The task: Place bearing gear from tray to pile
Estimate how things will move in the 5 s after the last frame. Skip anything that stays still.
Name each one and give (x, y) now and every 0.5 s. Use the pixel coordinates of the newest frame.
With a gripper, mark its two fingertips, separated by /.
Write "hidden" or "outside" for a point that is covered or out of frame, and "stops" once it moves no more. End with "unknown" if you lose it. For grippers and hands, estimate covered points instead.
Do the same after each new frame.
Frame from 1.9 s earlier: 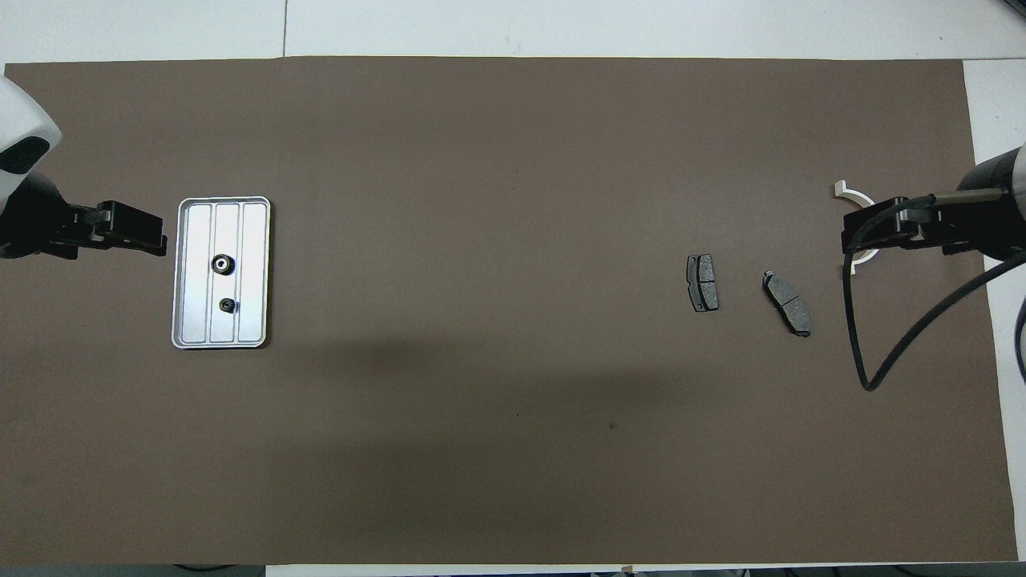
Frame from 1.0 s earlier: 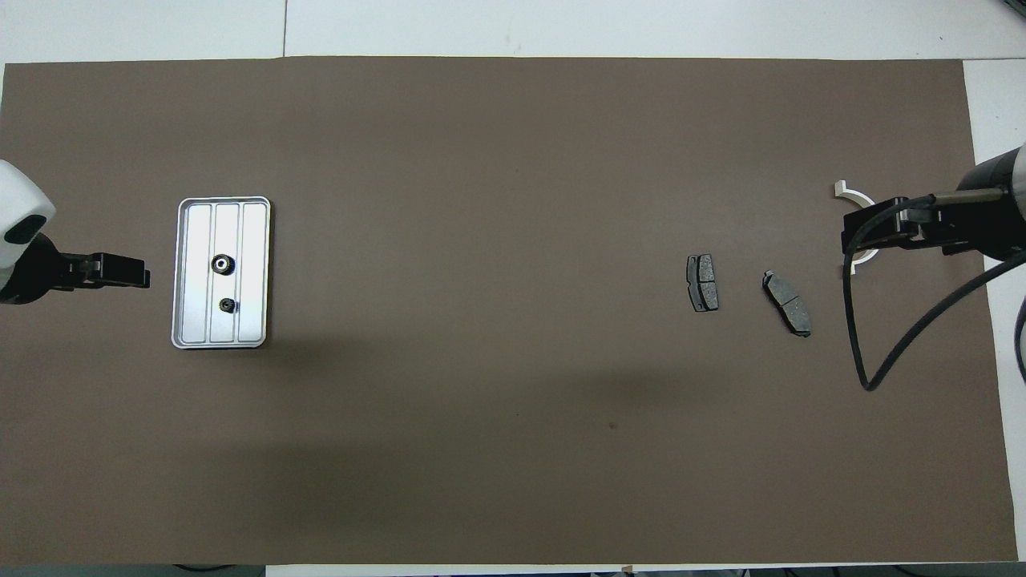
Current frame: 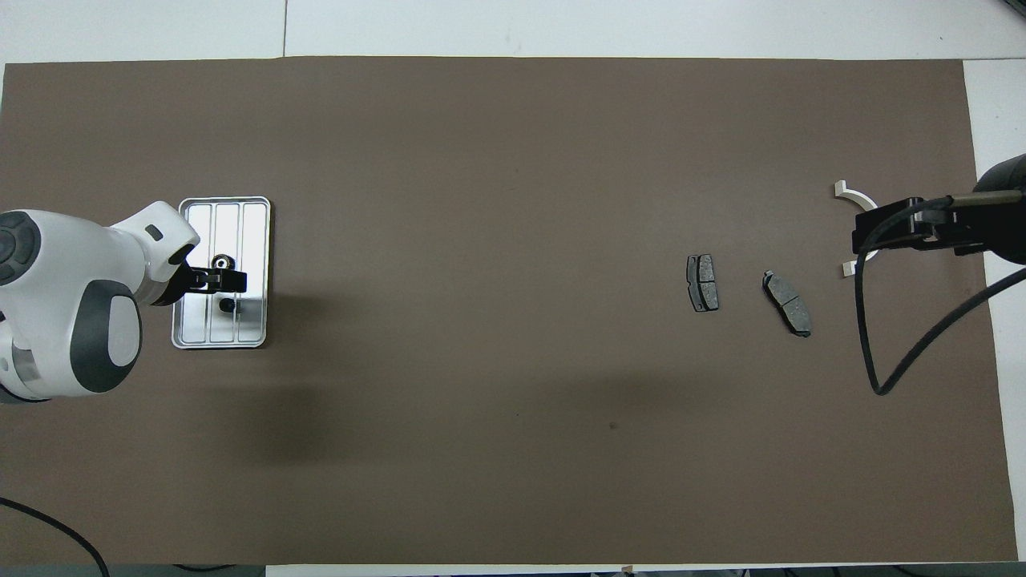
small black bearing gear: (228, 305) (228, 305) (228, 305) (228, 304) (228, 302) (326, 267) (401, 240) hidden hidden hidden hidden
robot's left gripper: (236, 283)/(178, 283) (244, 295)/(188, 296) (244, 303)/(193, 305) (239, 301)/(206, 303) (230, 300)/(217, 301) (243, 250)/(228, 253) (439, 271)/(424, 276) (487, 286)/(473, 290) (484, 283)/(471, 288) (487, 284)/(474, 288) (503, 277)/(460, 293)
robot's right gripper: (956, 243)/(860, 242) (952, 249)/(857, 248) (883, 248)/(803, 247) (816, 239)/(750, 238) (805, 239)/(741, 238) stops

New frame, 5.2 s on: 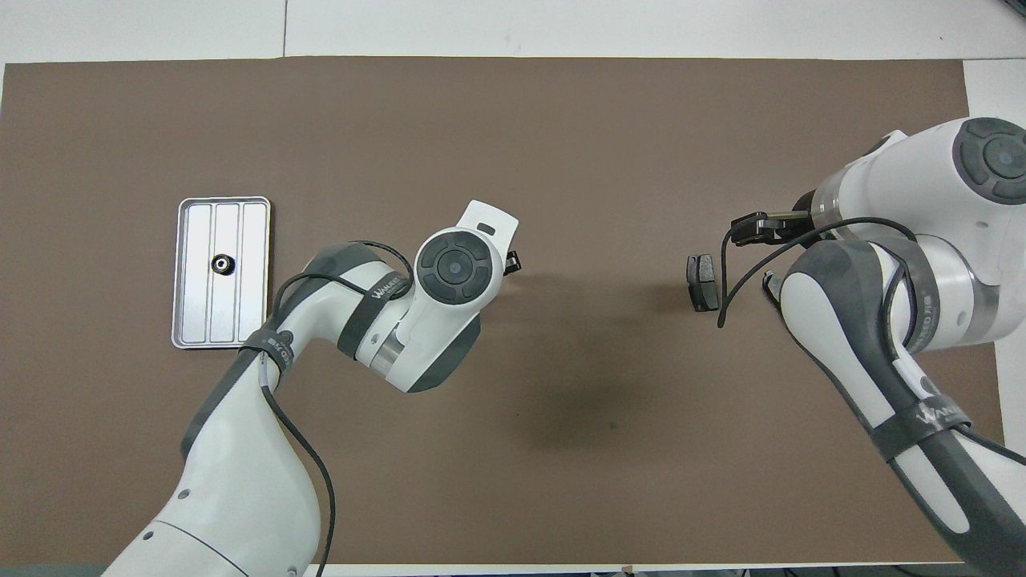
larger black bearing gear with silver centre: (223, 264) (223, 264) (223, 264) (223, 264) (223, 264) (221, 260) (217, 249) (210, 226) (236, 221) (438, 252) hidden
robot's left gripper: (495, 266)/(447, 285) (300, 194)/(243, 207) (225, 219)/(170, 227) (238, 257)/(186, 264) (244, 267)/(193, 274) (237, 269)/(214, 272) (224, 256)/(208, 258) (208, 223)/(191, 226) (231, 224)/(214, 228) (441, 274)/(424, 280) (497, 284)/(482, 290)
robot's right gripper: (804, 240)/(740, 239) (759, 251)/(696, 243) (613, 298)/(554, 279) (534, 303)/(481, 280) (515, 295)/(466, 270) (508, 302)/(464, 279) (493, 287)/(480, 280) (496, 288)/(485, 282) (636, 233)/(621, 230) (797, 185)/(781, 188) (788, 186)/(775, 190)

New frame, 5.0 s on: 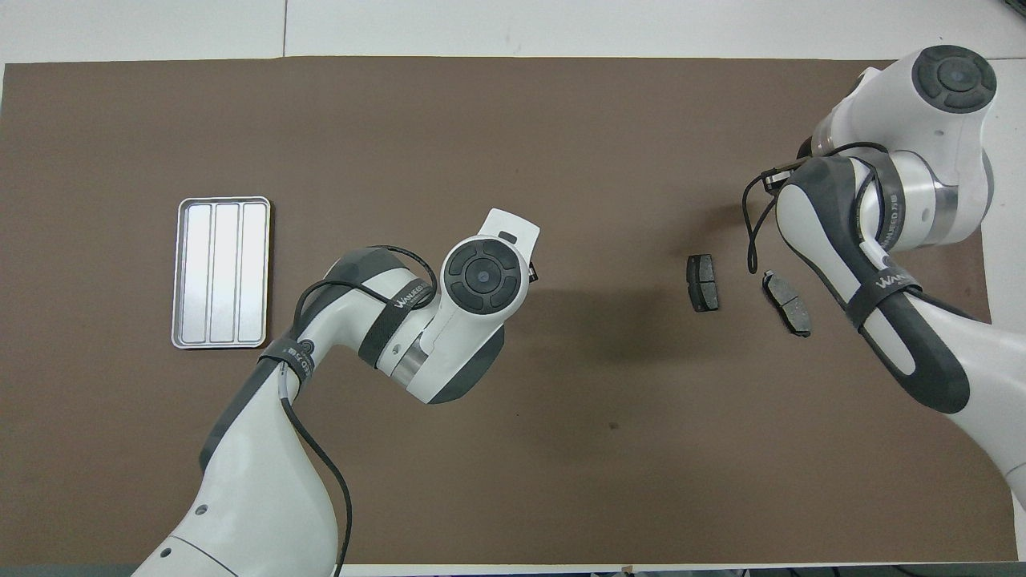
robot's left gripper: (498, 284)/(483, 291) (495, 287)/(480, 293) (494, 290)/(479, 296) (504, 255)/(450, 278) (267, 182)/(187, 202) (113, 232)/(25, 238) (123, 265)/(36, 270) (128, 277)/(42, 282) (125, 285)/(39, 292) (127, 297)/(40, 303) (128, 298)/(42, 304)
robot's right gripper: (790, 186)/(777, 190) (777, 183)/(765, 186) (789, 180)/(756, 189) (790, 180)/(727, 194) (631, 254)/(568, 238) (531, 305)/(478, 279) (505, 298)/(456, 271) (503, 300)/(455, 275) (491, 293)/(466, 279) (510, 286)/(492, 277) (642, 211)/(619, 208)

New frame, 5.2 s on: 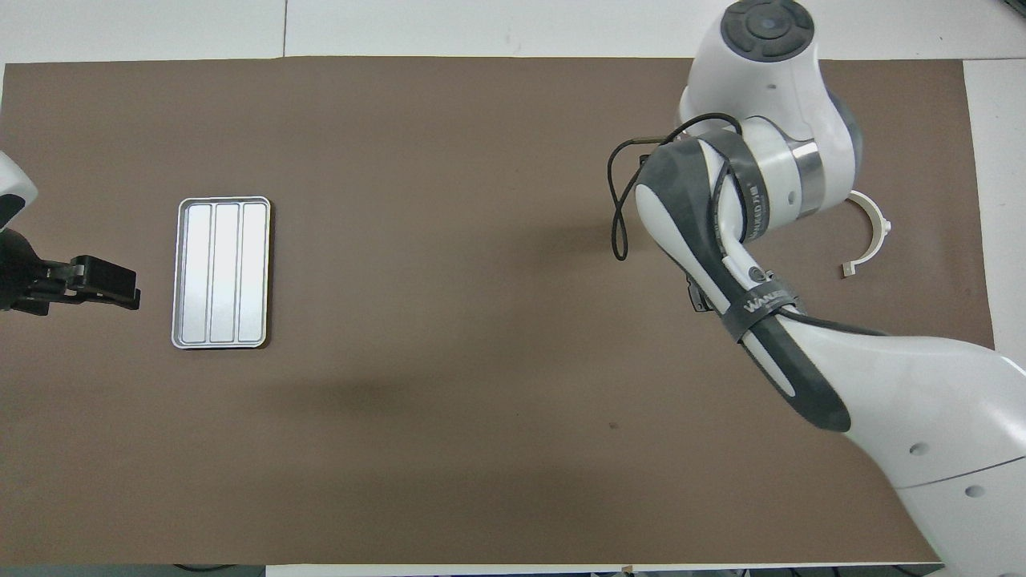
robot's left gripper: (129, 298)/(42, 305) (128, 299)/(41, 305) (129, 299)/(43, 305) (130, 299)/(43, 305) (130, 299)/(43, 305) (130, 299)/(43, 305) (130, 299)/(43, 305) (130, 299)/(43, 305) (117, 298)/(30, 307) stops
robot's right gripper: (692, 193)/(668, 193) (730, 188)/(709, 190) (728, 191)/(708, 194) (741, 188)/(695, 194) (763, 173)/(706, 180) (841, 197)/(767, 201) (954, 294)/(855, 299) (960, 318)/(860, 323) (958, 299)/(860, 303) (945, 287)/(852, 289) (953, 288)/(858, 290)

